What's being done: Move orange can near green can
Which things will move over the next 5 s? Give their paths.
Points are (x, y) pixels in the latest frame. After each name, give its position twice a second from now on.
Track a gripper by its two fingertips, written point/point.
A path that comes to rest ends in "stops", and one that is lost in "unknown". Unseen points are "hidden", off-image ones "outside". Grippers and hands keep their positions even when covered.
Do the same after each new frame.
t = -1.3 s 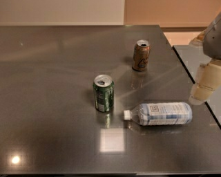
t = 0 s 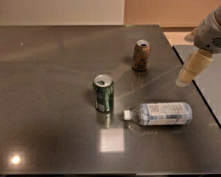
robot gripper: (180, 84)/(185, 39) (169, 76)/(178, 36) (157, 71)/(170, 36) (151, 66)/(163, 37) (147, 63)/(158, 38) (144, 61)/(154, 38) (142, 60)/(151, 38) (138, 60)/(148, 39) (137, 56)/(142, 47) (137, 56)/(141, 47) (136, 61)/(139, 51)

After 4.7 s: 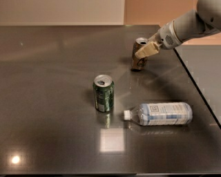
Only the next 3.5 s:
orange can: (140, 54) (137, 60) (134, 67) (130, 75) (126, 82) (126, 84) (127, 84) (128, 84)
robot gripper: (137, 56)/(141, 48) (135, 63)/(138, 53) (133, 71)/(134, 58) (131, 79)/(130, 63) (128, 86)/(125, 68) (128, 89)/(125, 71) (133, 95)/(125, 65) (138, 101)/(125, 59)

